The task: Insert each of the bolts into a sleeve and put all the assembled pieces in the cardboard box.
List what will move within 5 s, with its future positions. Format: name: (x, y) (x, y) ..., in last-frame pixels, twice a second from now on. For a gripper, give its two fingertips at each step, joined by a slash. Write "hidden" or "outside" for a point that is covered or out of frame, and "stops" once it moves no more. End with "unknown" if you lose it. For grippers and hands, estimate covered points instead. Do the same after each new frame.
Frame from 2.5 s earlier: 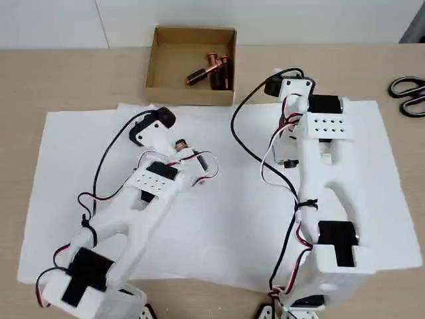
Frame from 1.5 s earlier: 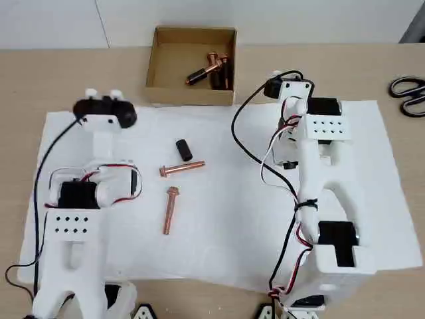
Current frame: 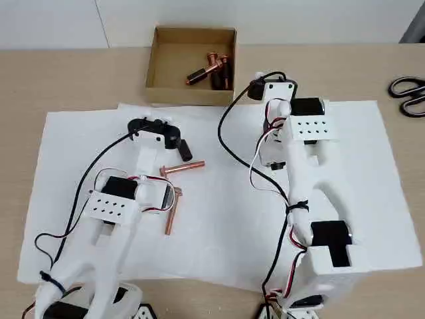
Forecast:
copper bolt: (173, 211) (173, 211) (173, 211) (172, 210) (170, 209) (167, 207) (161, 193) (153, 173) (145, 153) (137, 141) (130, 128)
black sleeve: (278, 164) (278, 164) (278, 164) (278, 164) (278, 164) (278, 164) (282, 157) (290, 146) (297, 135) (289, 150) (280, 164)
left gripper: (144, 191)/(165, 196) (151, 194)/(171, 199) (157, 197)/(176, 202) (163, 199)/(178, 204) (166, 200)/(176, 204) (165, 199)/(174, 202) (158, 185)/(168, 187) (149, 163)/(159, 165) (139, 142)/(151, 143) (131, 130)/(144, 130) (123, 119)/(138, 118)
right gripper: (271, 163)/(284, 161) (271, 163)/(284, 161) (271, 163)/(284, 161) (271, 163)/(284, 161) (271, 163)/(284, 161) (271, 163)/(284, 161) (275, 158)/(289, 156) (281, 150)/(298, 147) (287, 142)/(307, 138) (279, 154)/(298, 150) (272, 165)/(290, 161)

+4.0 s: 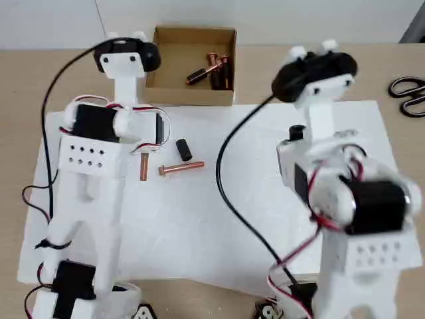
copper bolt: (145, 153) (137, 141) (130, 128) (130, 119) (157, 120) (183, 125) (207, 133) (212, 143) (216, 147) (220, 150) (222, 154)
black sleeve: (297, 135) (289, 150) (280, 164) (269, 177) (246, 179) (229, 181) (222, 185) (222, 185) (223, 187) stops
left gripper: (139, 142)/(151, 143) (131, 130)/(144, 130) (123, 119)/(138, 118) (122, 110)/(138, 108) (149, 110)/(166, 110) (175, 114)/(192, 115) (199, 124)/(215, 124) (206, 133)/(221, 134) (209, 136)/(225, 138) (212, 139)/(228, 142) (215, 142)/(231, 146)
right gripper: (287, 142)/(307, 138) (279, 154)/(298, 150) (272, 165)/(290, 161) (261, 176)/(278, 171) (237, 181)/(254, 175) (220, 185)/(237, 178) (212, 189)/(230, 181) (212, 190)/(230, 182) (213, 191)/(230, 183) stops

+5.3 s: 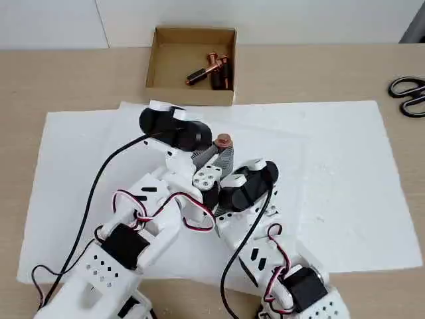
copper bolt: (222, 156) (218, 163) (220, 165) (221, 171) (222, 178) (222, 181) (220, 190) (220, 192) (249, 179) (250, 135) (225, 58)
black sleeve: (222, 189) (221, 189) (221, 189) (221, 189) hidden hidden hidden (220, 191) (248, 179) (249, 136) (225, 60)
left gripper: (215, 145)/(230, 148) (211, 153)/(227, 156) (212, 156)/(228, 158) (213, 162)/(228, 167) (214, 169)/(228, 174) (214, 172)/(228, 179) (208, 173)/(231, 185) (161, 163)/(188, 168) (103, 161)/(131, 163) (94, 172)/(123, 175) (96, 177)/(124, 179)
right gripper: (213, 193)/(230, 185) (212, 193)/(229, 185) (212, 193)/(229, 185) (212, 193)/(229, 185) (213, 193)/(229, 185) (213, 193)/(230, 185) (212, 193)/(229, 185) (211, 192)/(229, 185) (239, 178)/(257, 173) (240, 136)/(257, 131) (215, 65)/(229, 61)

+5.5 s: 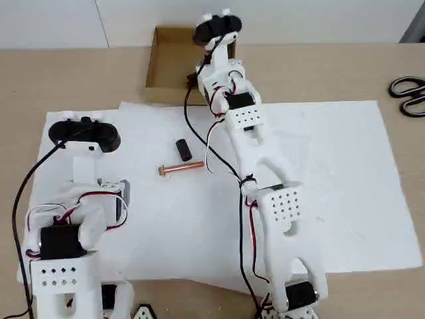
left gripper: (97, 179)/(126, 181) (97, 179)/(126, 181) (97, 179)/(126, 181) (97, 179)/(126, 181) (97, 179)/(126, 181) (97, 179)/(126, 181) (97, 179)/(126, 181) (97, 179)/(126, 181) (93, 180)/(121, 181) (64, 189)/(91, 184) (56, 192)/(82, 186)
right gripper: (202, 76)/(214, 73) (200, 78)/(215, 75) (199, 74)/(215, 70) (204, 69)/(223, 65) (222, 71)/(243, 67) (245, 80)/(267, 78) (260, 130)/(282, 129) (236, 153)/(256, 148) (204, 158)/(222, 150) (186, 162)/(202, 152) (180, 151)/(195, 142)

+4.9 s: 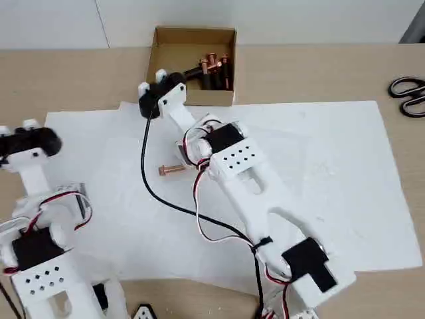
black sleeve: hidden (184, 150) (184, 150) hidden (189, 153) (234, 141) (261, 154) (264, 162) (264, 167) (265, 173) (267, 176)
right gripper: (180, 151)/(196, 142) (177, 151)/(193, 143) (175, 152)/(191, 145) (178, 153)/(190, 147) (182, 153)/(193, 148) (227, 140)/(240, 137) (254, 153)/(267, 151) (258, 162)/(271, 160) (257, 167)/(271, 165) (258, 172)/(271, 170) (259, 174)/(273, 173)

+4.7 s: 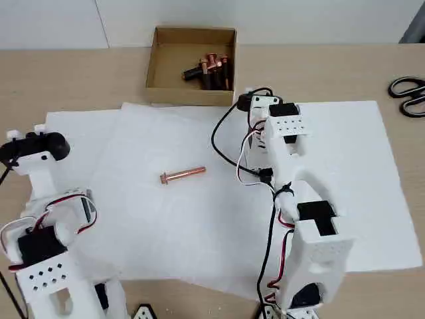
black sleeve: (266, 175) (268, 177) (269, 177) (270, 178) (275, 167) (290, 162) stops
left gripper: (61, 197)/(88, 191) (61, 197)/(88, 191) (61, 197)/(88, 191) (61, 197)/(88, 191) (81, 188)/(108, 182) (130, 164)/(154, 157) (162, 169)/(184, 158) (168, 183)/(184, 168) (169, 184)/(180, 169) (168, 181)/(175, 169) (168, 179)/(171, 169)
right gripper: (259, 174)/(272, 173) (260, 174)/(274, 173) (261, 175)/(275, 173) (263, 175)/(276, 174) (268, 165)/(281, 164) (283, 160)/(298, 160) stops

